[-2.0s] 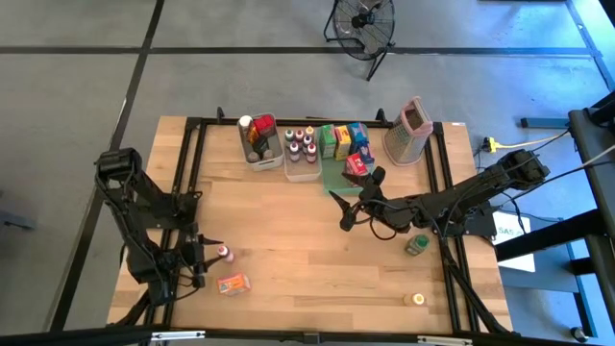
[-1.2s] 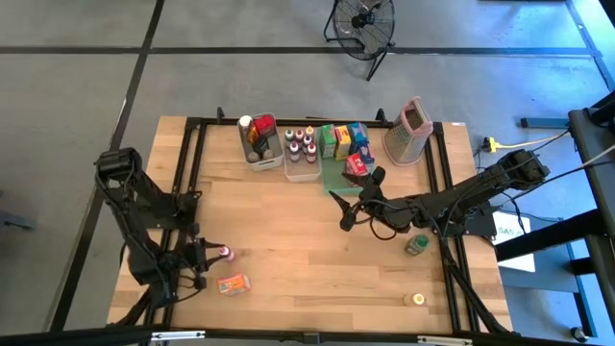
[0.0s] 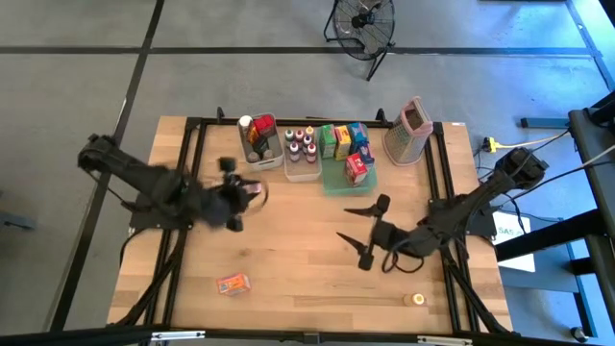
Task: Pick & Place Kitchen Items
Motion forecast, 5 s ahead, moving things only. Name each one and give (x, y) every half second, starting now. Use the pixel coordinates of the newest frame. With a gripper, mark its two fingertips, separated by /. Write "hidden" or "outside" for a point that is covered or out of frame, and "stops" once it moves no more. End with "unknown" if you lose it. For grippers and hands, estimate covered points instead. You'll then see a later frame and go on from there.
small pink bottle with white cap: (253, 189) (303, 169) (304, 154) (296, 152) (293, 151) (292, 154) (292, 155) stops
robot's left gripper: (256, 184)/(257, 192) (305, 165)/(305, 173) (314, 152)/(314, 160) (297, 146)/(298, 153) (292, 145)/(295, 151) (289, 147)/(293, 151) (290, 149)/(294, 154) (290, 150)/(294, 156) (290, 150)/(295, 156) (290, 149)/(295, 156) (289, 143)/(296, 154)
robot's right gripper: (337, 233)/(344, 210) (346, 256)/(350, 232) (350, 264)/(353, 239) (348, 256)/(352, 233) (344, 248)/(349, 225) stops

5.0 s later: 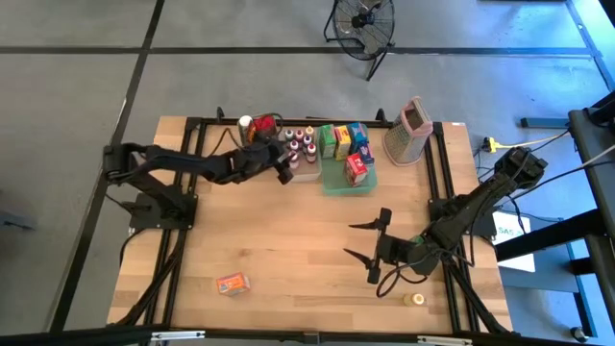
spice jar with green lid: (416, 245) (416, 245) (416, 245) (416, 245) (416, 245) (416, 245) (416, 245) (416, 245) (416, 245) (411, 248) (392, 247)
robot's left gripper: (289, 143)/(296, 154) (288, 149)/(293, 162) (294, 164)/(297, 181) (297, 178)/(297, 196) (297, 184)/(296, 202) (296, 185)/(295, 202) (296, 186)/(295, 203) stops
robot's right gripper: (344, 250)/(349, 227) (352, 253)/(357, 230) (361, 251)/(371, 223) (397, 258)/(396, 233) (421, 252)/(429, 231) (422, 251)/(434, 231) (417, 252)/(428, 232) (413, 253)/(423, 233) (413, 251)/(420, 237) (413, 251)/(417, 240) (391, 255)/(392, 243)

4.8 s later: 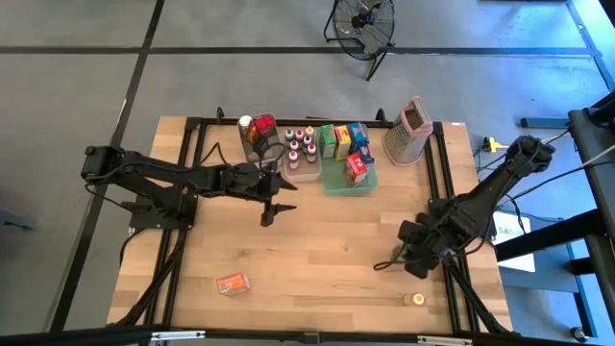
spice jar with green lid: (404, 252) (375, 239) (350, 226) (342, 218) (340, 216) (337, 214) (335, 214) (335, 214) (335, 211) (321, 204) (317, 204)
robot's left gripper: (297, 190)/(296, 208) (305, 197)/(303, 214) (325, 204)/(325, 221) (332, 206)/(331, 224) (331, 207)/(330, 224) (331, 207)/(331, 224) (331, 207)/(331, 222) (331, 208)/(331, 220) (329, 207)/(328, 220) (319, 195)/(317, 210) (312, 203)/(309, 219)
robot's right gripper: (403, 257)/(406, 246) (376, 247)/(376, 233) (353, 234)/(352, 220) (345, 225)/(345, 211) (341, 223)/(341, 209) (340, 222)/(339, 208) (339, 222)/(338, 208) (337, 217)/(339, 200) (353, 230)/(354, 206) (340, 234)/(341, 208) (331, 225)/(335, 198)

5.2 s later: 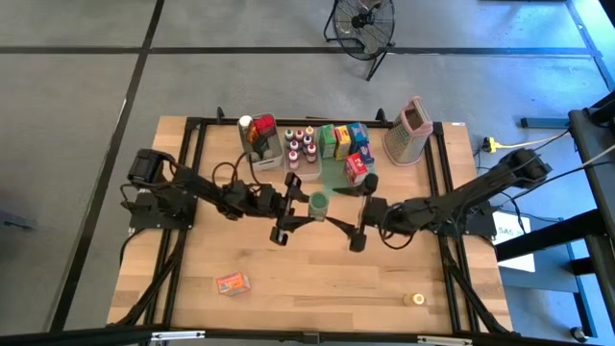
spice jar with green lid: (318, 206) (319, 204) (319, 204) (320, 201) (319, 203) (319, 206) (317, 211) (315, 215) stops
robot's right gripper: (326, 218)/(332, 190) (322, 229)/(327, 201) (321, 224)/(326, 196) (316, 225)/(320, 197) (309, 225)/(312, 201) (309, 222)/(311, 206) (310, 227)/(311, 211) (312, 231)/(314, 217) stops

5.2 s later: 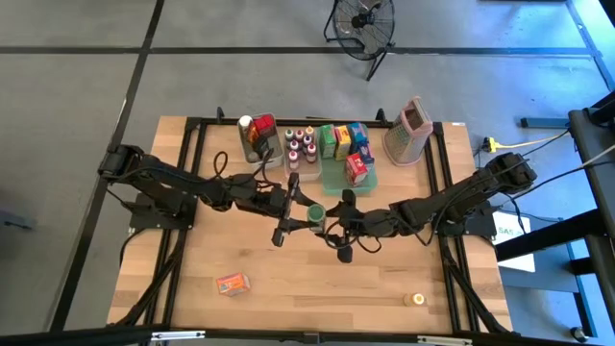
spice jar with green lid: (316, 218) (303, 207) (282, 177) (260, 144) (265, 135) (270, 133) (271, 133) (268, 133) (270, 134) (271, 136) (269, 142)
robot's left gripper: (322, 210)/(319, 224) (310, 201)/(308, 216) (264, 159)/(269, 171) (255, 133)/(264, 141) (265, 128)/(275, 134) (265, 121)/(275, 125) (268, 123)/(278, 128) (265, 123)/(275, 127) (269, 126)/(278, 131) stops
robot's right gripper: (315, 233)/(317, 215) (322, 228)/(326, 208) (326, 230)/(329, 209) (324, 226)/(329, 206) stops

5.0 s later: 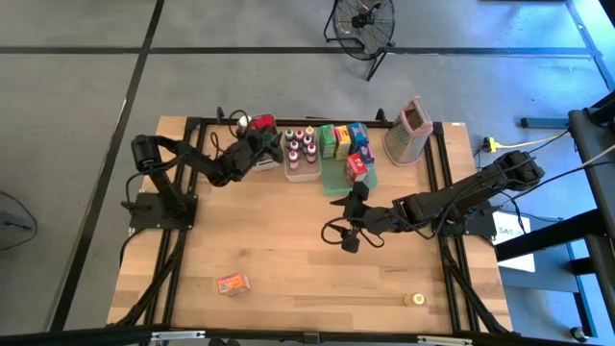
robot's left gripper: (269, 126)/(282, 133) (282, 134)/(292, 148) (270, 162)/(274, 181) (262, 225)/(252, 245) (257, 242)/(251, 261) (252, 284)/(242, 303) (241, 283)/(234, 301) (238, 289)/(227, 308) (242, 283)/(229, 308) (239, 279)/(226, 304) (239, 278)/(229, 302)
robot's right gripper: (326, 224)/(330, 204) (327, 230)/(330, 210) (328, 231)/(331, 211) (329, 239)/(330, 218) (328, 240)/(329, 219) (326, 242)/(327, 221) (321, 247)/(322, 227) (316, 248)/(318, 227) (315, 248)/(317, 228) (309, 251)/(311, 232) (309, 251)/(311, 231)

